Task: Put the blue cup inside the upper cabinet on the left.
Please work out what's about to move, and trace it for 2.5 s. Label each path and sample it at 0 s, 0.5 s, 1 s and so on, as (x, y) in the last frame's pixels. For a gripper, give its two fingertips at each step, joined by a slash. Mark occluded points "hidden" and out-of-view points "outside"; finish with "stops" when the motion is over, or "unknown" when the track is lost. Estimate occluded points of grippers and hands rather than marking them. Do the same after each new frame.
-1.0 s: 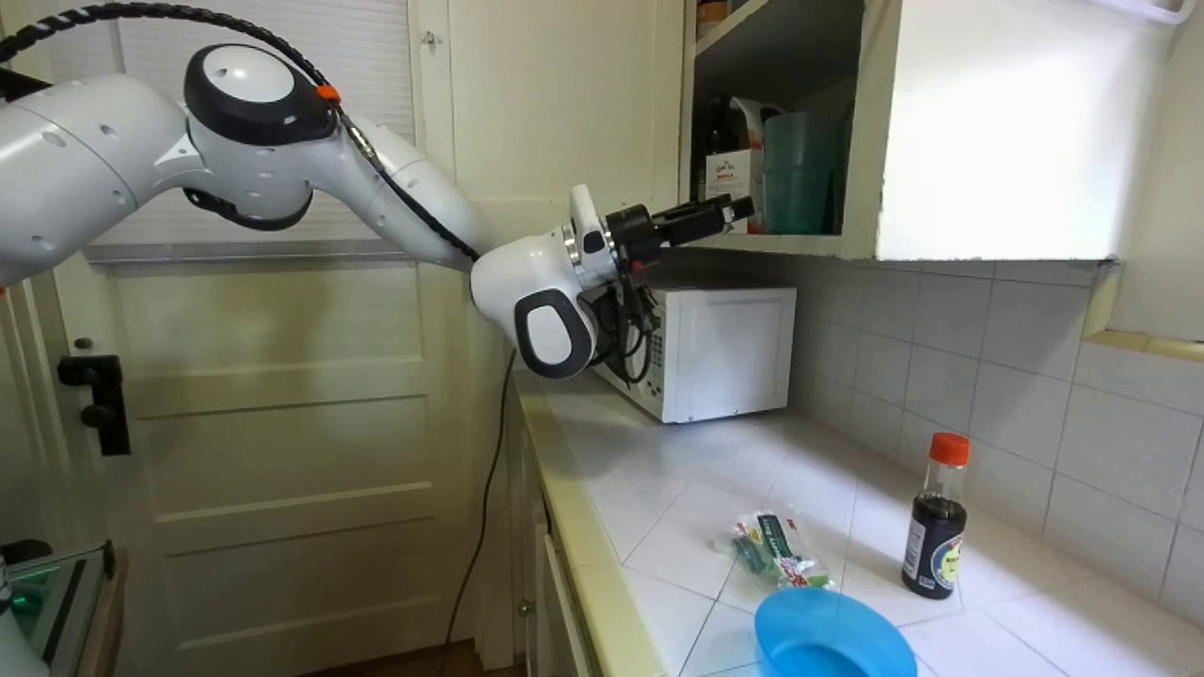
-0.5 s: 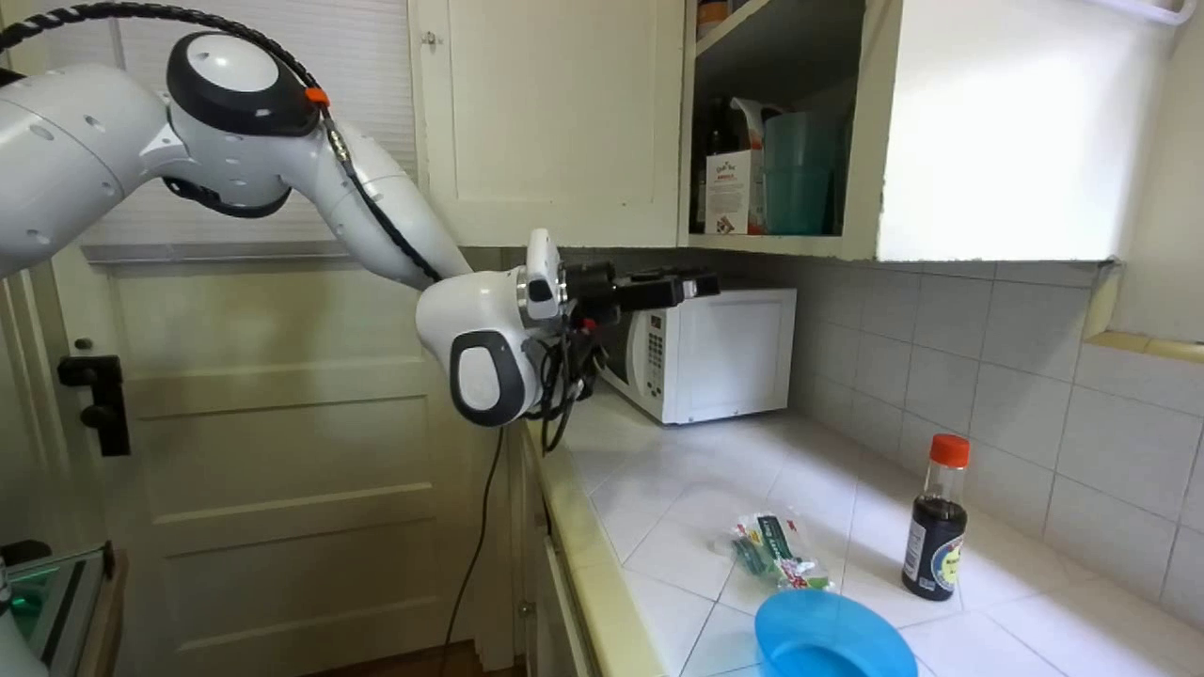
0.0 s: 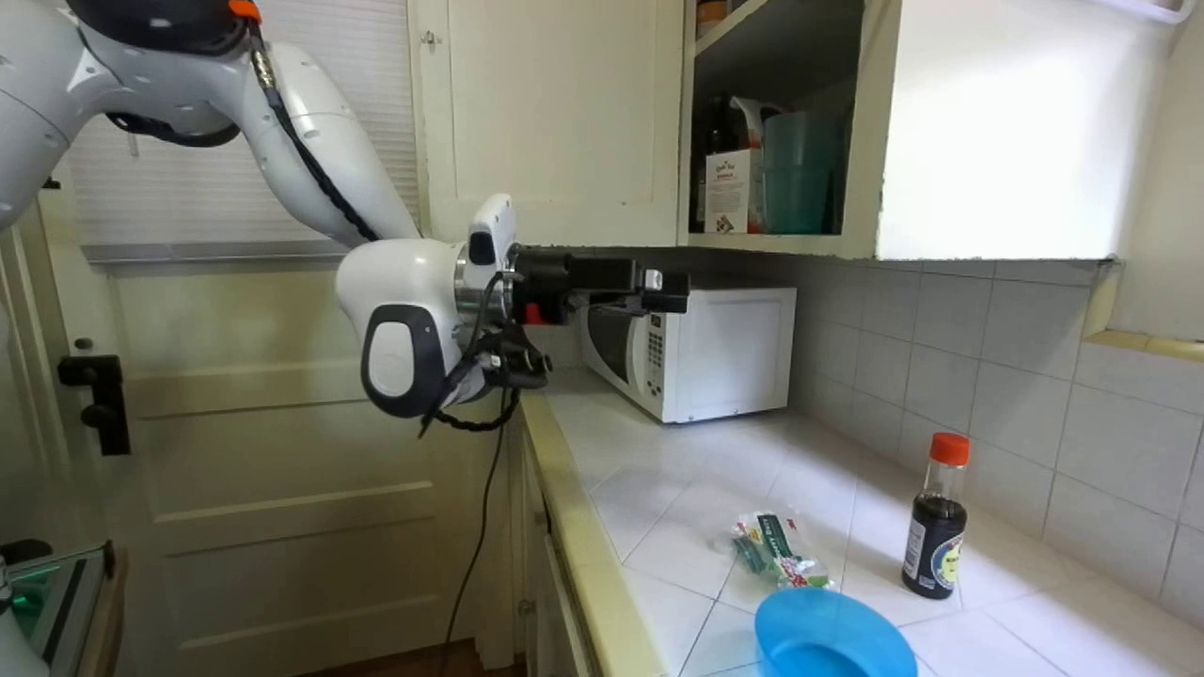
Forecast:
gripper: (690, 288)/(686, 306) (708, 234)/(693, 291) (722, 273)/(680, 325) (701, 314)/(641, 356) (653, 292)/(581, 335) (634, 257)/(558, 309)

